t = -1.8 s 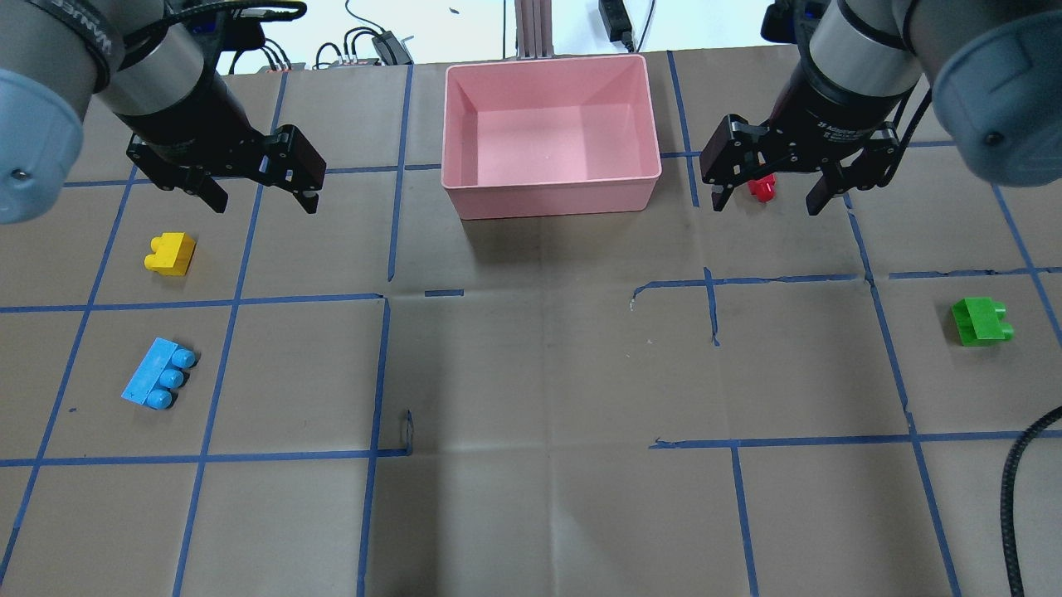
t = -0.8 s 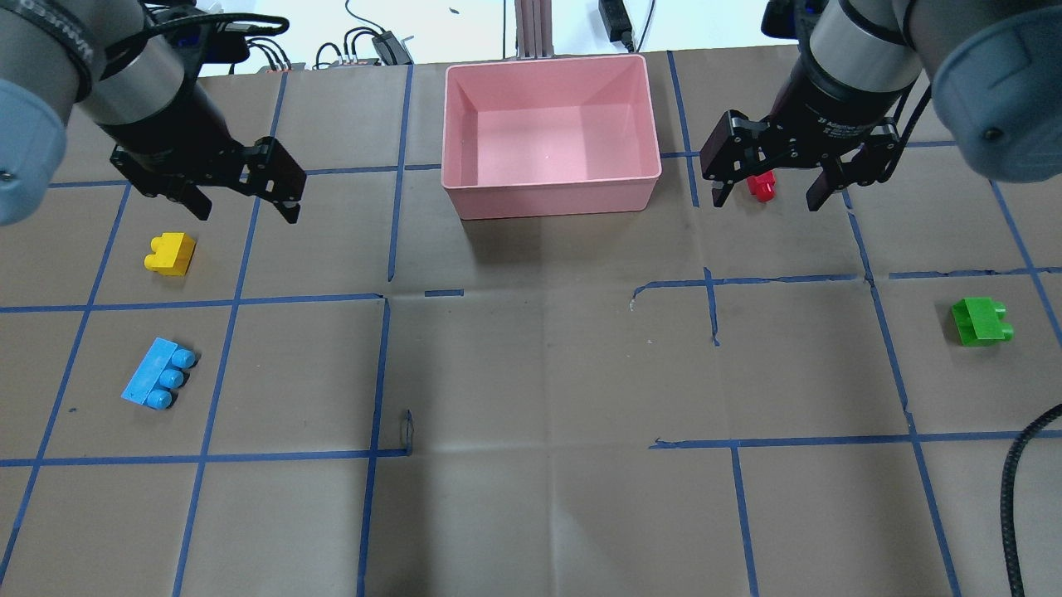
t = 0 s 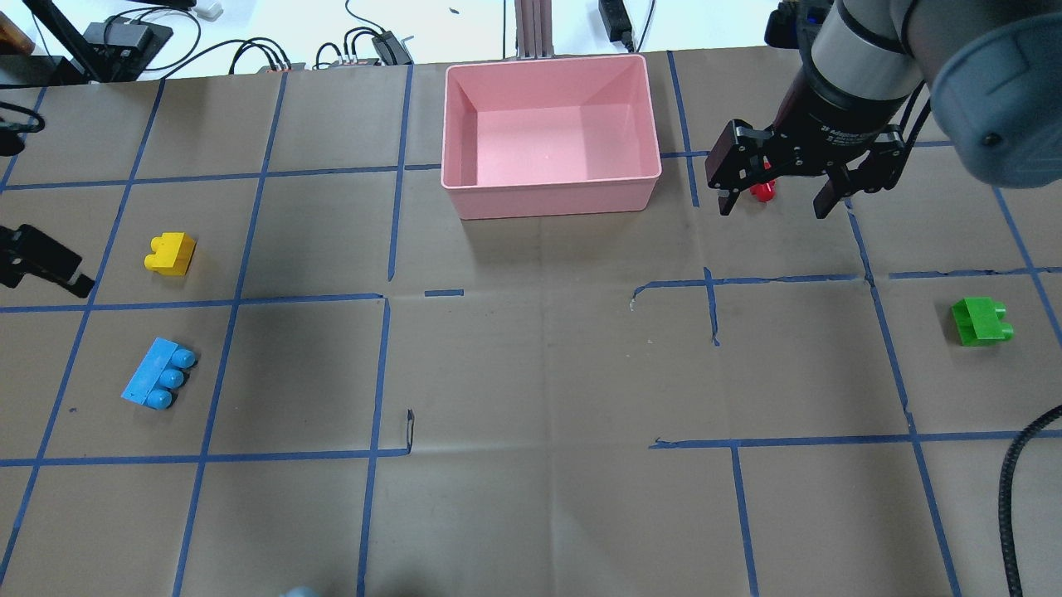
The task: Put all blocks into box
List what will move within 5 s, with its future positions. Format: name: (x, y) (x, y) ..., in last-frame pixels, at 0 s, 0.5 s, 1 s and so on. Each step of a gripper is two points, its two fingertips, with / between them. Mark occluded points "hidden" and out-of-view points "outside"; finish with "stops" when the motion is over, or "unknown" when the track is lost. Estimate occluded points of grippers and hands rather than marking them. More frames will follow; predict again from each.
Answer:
blue block: (159, 373) (159, 373) (159, 373) (159, 373) (159, 373) (158, 373) (153, 374) (148, 375) (124, 332) (140, 235) (266, 144)
green block: (981, 322) (981, 322) (981, 322) (981, 322) (981, 322) (981, 322) (981, 322) (981, 322) (981, 322) (985, 325) (1003, 306)
robot's left gripper: (31, 280)/(96, 288) (30, 320)/(89, 332) (69, 326)/(122, 337) (118, 328)/(165, 338) (150, 345)/(195, 355) (154, 355)/(198, 366) (158, 360)/(200, 370) (155, 368)/(184, 376) (123, 334)/(155, 343) (119, 222)/(156, 230) (250, 126)/(289, 124)
robot's right gripper: (725, 210)/(811, 214) (740, 204)/(825, 203) (872, 189)/(952, 170) (978, 225)/(1051, 205) (970, 260)/(1035, 245) (970, 292)/(1033, 282) (962, 309)/(1023, 300) (961, 321)/(1022, 313) (957, 325)/(1017, 317) (963, 329)/(1019, 322) (980, 332)/(1019, 325)

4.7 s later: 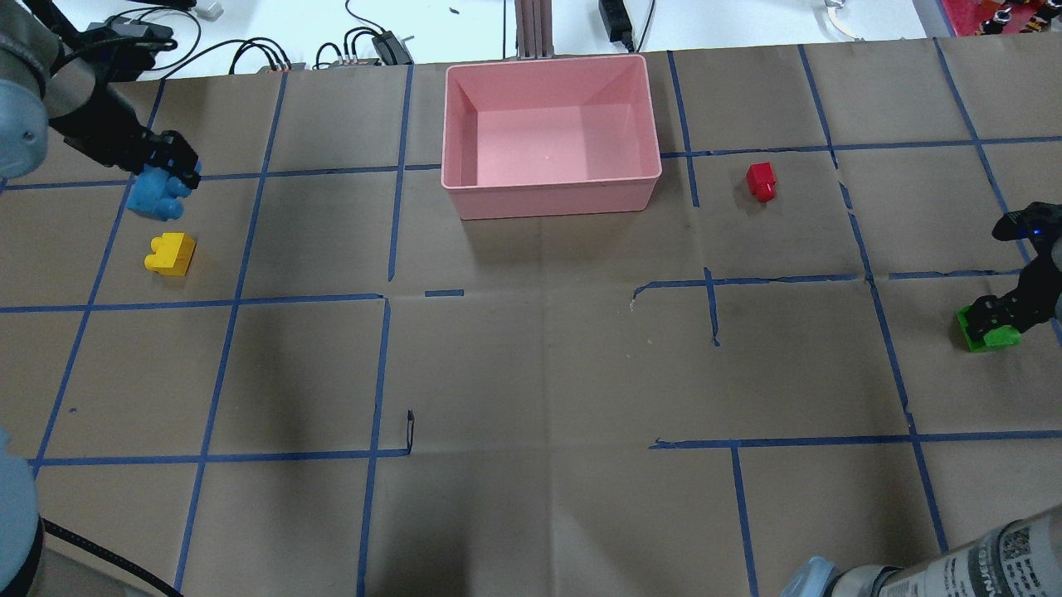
blue block: (161, 187) (339, 113) (470, 98) (499, 108) (518, 122) (530, 139) (539, 151) stops
green block: (987, 327) (1013, 291) (1012, 214) (931, 148) (835, 109) (732, 85) (633, 71) (543, 82) (558, 160) (556, 178) (556, 179)
robot's left gripper: (160, 178)/(198, 182) (324, 97)/(363, 92) (453, 93)/(489, 85) (484, 112)/(520, 101) (477, 93)/(531, 75) (384, 61)/(443, 43) (255, 87)/(315, 75) (126, 173)/(183, 167) (88, 217)/(139, 218) (114, 231)/(162, 232) (134, 241)/(180, 241)
robot's right gripper: (971, 335)/(1015, 329) (994, 313)/(1034, 306) (998, 229)/(1038, 215) (916, 156)/(950, 135) (869, 122)/(900, 98) (802, 79)/(829, 50) (605, 94)/(622, 65) (539, 101)/(553, 72) (537, 106)/(558, 61) (543, 91)/(565, 47) (679, 61)/(715, 21)

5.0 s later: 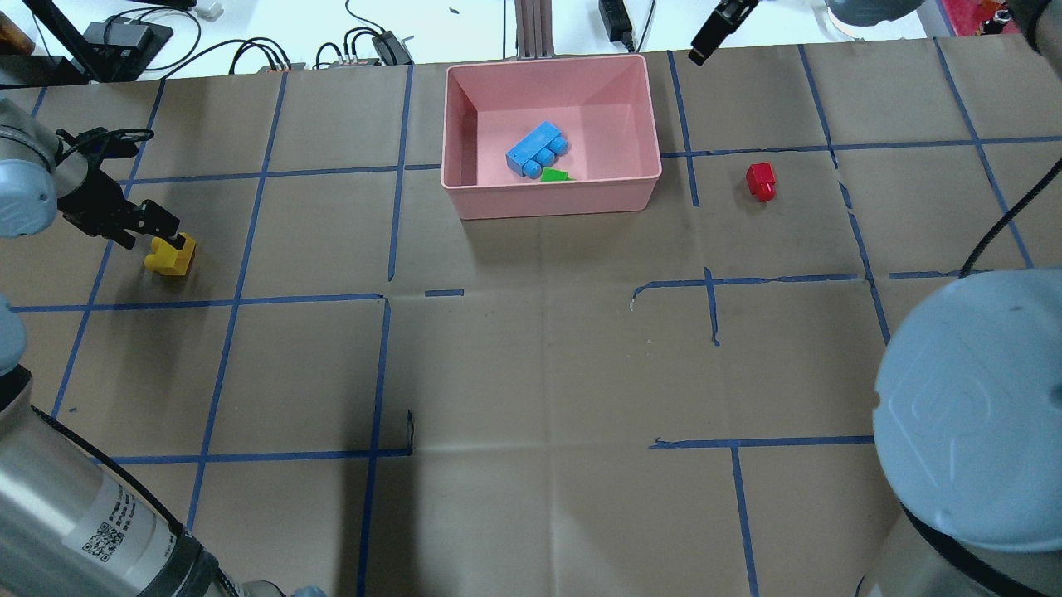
yellow block: (169, 254) (169, 254) (168, 252) (155, 233) (151, 141) (254, 143) (360, 150) (467, 156) (475, 159) stops
red block: (762, 181) (762, 181) (762, 181) (762, 181) (762, 181) (760, 152) (758, 121) (757, 91) (718, 52) (609, 49) (559, 93)
robot's left gripper: (135, 242)/(181, 242) (143, 253)/(188, 253) (152, 257)/(185, 257) (140, 237)/(171, 238) (135, 146)/(171, 147) (303, 81)/(342, 73) (442, 101)/(479, 91) (451, 115)/(502, 104) (429, 83)/(489, 68) (315, 83)/(383, 71) (247, 149)/(324, 140)
robot's right gripper: (690, 62)/(727, 24) (732, 105)/(785, 95) (733, 160)/(786, 155) (739, 185)/(792, 177) (742, 185)/(784, 179) (744, 178)/(763, 176) (745, 134)/(766, 132) (743, 89)/(764, 86) (717, 44)/(737, 37) (576, 53)/(594, 45) (528, 79)/(553, 64)

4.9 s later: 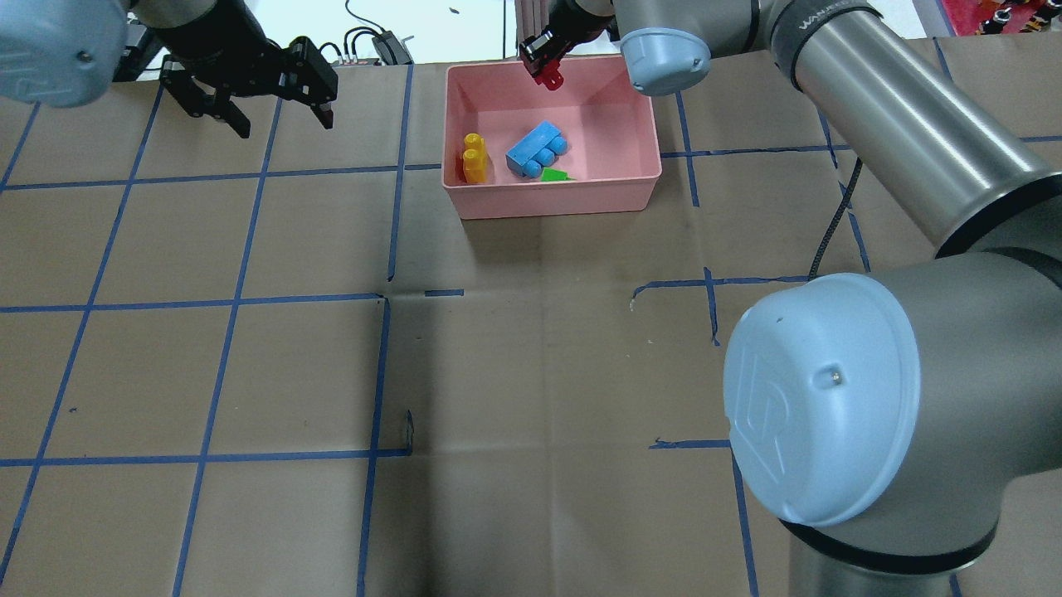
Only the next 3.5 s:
red block: (546, 71) (599, 159) (609, 161) stops
robot's left gripper: (256, 131)/(331, 122) (242, 176)/(322, 168) (244, 179)/(326, 175) (244, 182)/(326, 180) (242, 183)/(322, 186) stops
robot's right gripper: (532, 74)/(552, 63) (521, 100)/(567, 75) (537, 138)/(586, 118) (562, 157)/(629, 151) (648, 163)/(732, 170) (742, 199)/(839, 206) (741, 264)/(835, 271) (738, 263)/(831, 270)

